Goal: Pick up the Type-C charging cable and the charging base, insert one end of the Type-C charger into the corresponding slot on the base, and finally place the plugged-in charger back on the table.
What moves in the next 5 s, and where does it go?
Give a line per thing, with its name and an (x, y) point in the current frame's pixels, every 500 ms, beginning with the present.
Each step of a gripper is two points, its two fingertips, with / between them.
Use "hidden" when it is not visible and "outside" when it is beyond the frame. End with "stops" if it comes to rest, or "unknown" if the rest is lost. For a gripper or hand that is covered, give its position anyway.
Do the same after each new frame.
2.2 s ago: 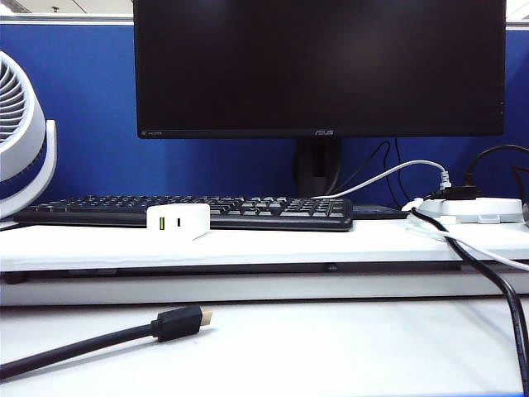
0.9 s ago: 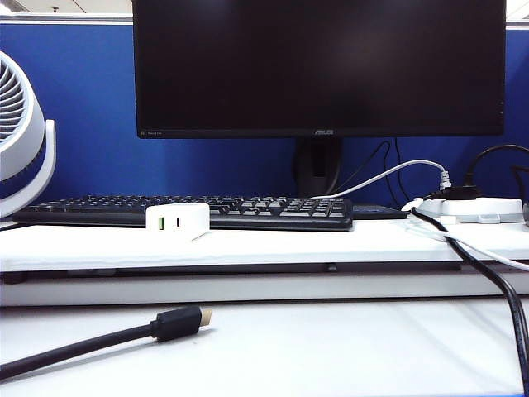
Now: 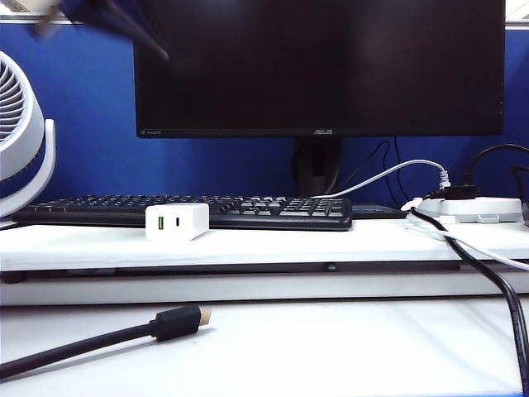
white charger block: (178, 222) (178, 222) (182, 220) (199, 213) (213, 195) (213, 219) (213, 219) (216, 219) (219, 220) (215, 221) (190, 221)
robot's left gripper: (162, 54)/(168, 49) (162, 211)/(228, 177) (164, 241)/(232, 213) (202, 232)/(235, 213) (197, 212)/(226, 191) (178, 215)/(239, 179) (209, 177)/(213, 194) (223, 207)/(218, 232) (238, 217)/(233, 242) (219, 238)/(227, 241) (181, 235)/(205, 248)

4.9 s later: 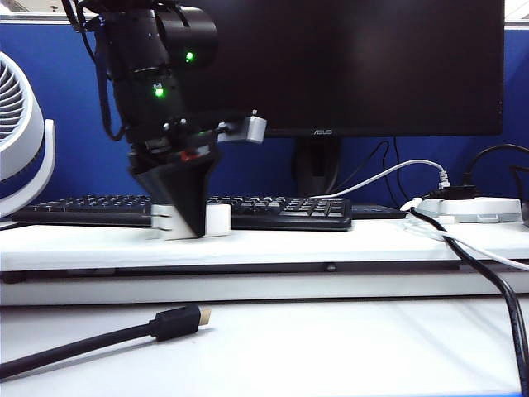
robot's left gripper: (192, 237)/(206, 244) (186, 202)/(210, 213) (186, 239)/(210, 249) (195, 232)/(206, 236) outside outside outside outside outside stops
robot's right gripper: outside outside outside outside (441, 32)/(444, 33) (366, 205)/(421, 217) (388, 227)/(420, 231) (392, 218)/(395, 218) (380, 226)/(414, 230) (398, 241)/(400, 241) (394, 188)/(397, 189)

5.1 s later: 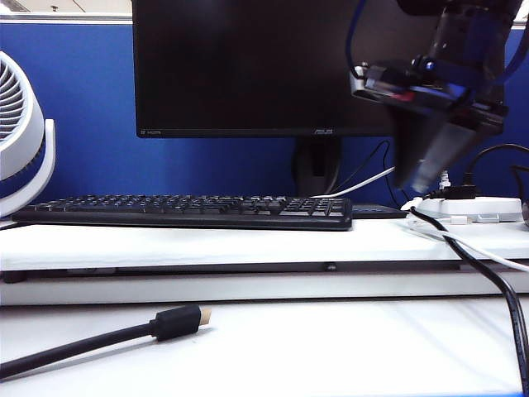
white Type-C cable: (461, 240) (462, 240) (461, 236) (452, 211) (455, 225) (461, 255) (451, 256) stops
robot's right gripper: (398, 190)/(416, 192) (388, 227)/(430, 232) (419, 243)/(433, 243) (413, 217)/(417, 217) (424, 199)/(427, 200) (415, 196)/(435, 203) (343, 144)/(369, 158) (364, 192)/(394, 203) (384, 220)/(414, 232) (388, 215)/(416, 227) (387, 226)/(415, 238)

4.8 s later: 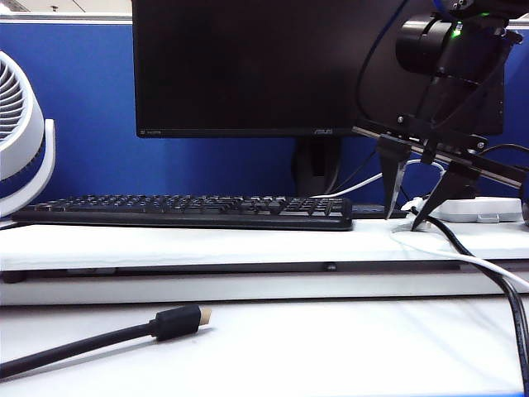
white Type-C cable: (451, 256) (450, 253) (447, 244) (434, 205) (427, 143) (432, 157) (456, 217) (465, 244) (467, 248) (468, 248) (471, 249)
robot's right gripper: (388, 225)/(416, 237) (399, 234)/(404, 236) (388, 233)/(392, 235) (358, 153)/(361, 155) outside/(339, 2) (363, 79)/(366, 81) (399, 197)/(402, 198) (395, 220)/(409, 222) (382, 207)/(409, 213) (420, 213)/(452, 216) (412, 239)/(445, 243)

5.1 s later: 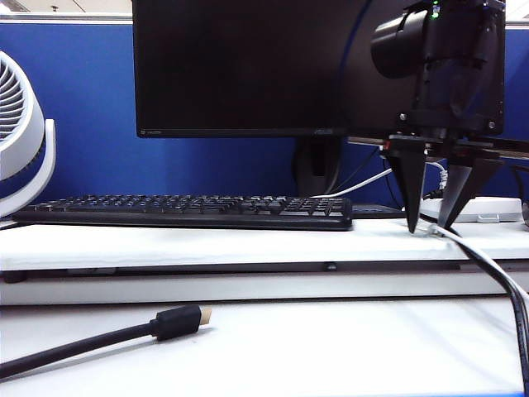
white Type-C cable: (472, 249) (477, 246) (473, 239) (452, 168) (462, 79) (472, 75) (473, 93) (463, 107) (471, 101) (474, 100) (483, 110)
robot's right gripper: (414, 239)/(447, 243) (428, 239)/(453, 242) (439, 243)/(449, 244) (361, 133)/(367, 137) outside outside outside outside outside outside outside

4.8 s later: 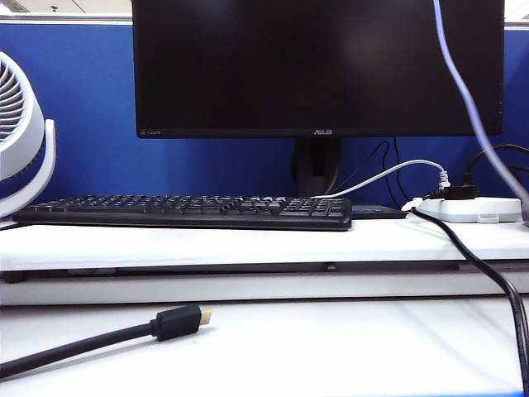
white Type-C cable: (473, 112) (503, 104) (520, 58) (504, 101) (476, 178) (443, 254) (369, 317) (340, 341) (340, 341) (338, 341) (332, 337)
robot's right gripper: outside outside outside outside (408, 13)/(414, 14) (358, 220)/(371, 221) (328, 155)/(356, 161) (331, 166)/(326, 165) (290, 209)/(280, 204) (301, 230)/(293, 224) (302, 233)/(301, 233)

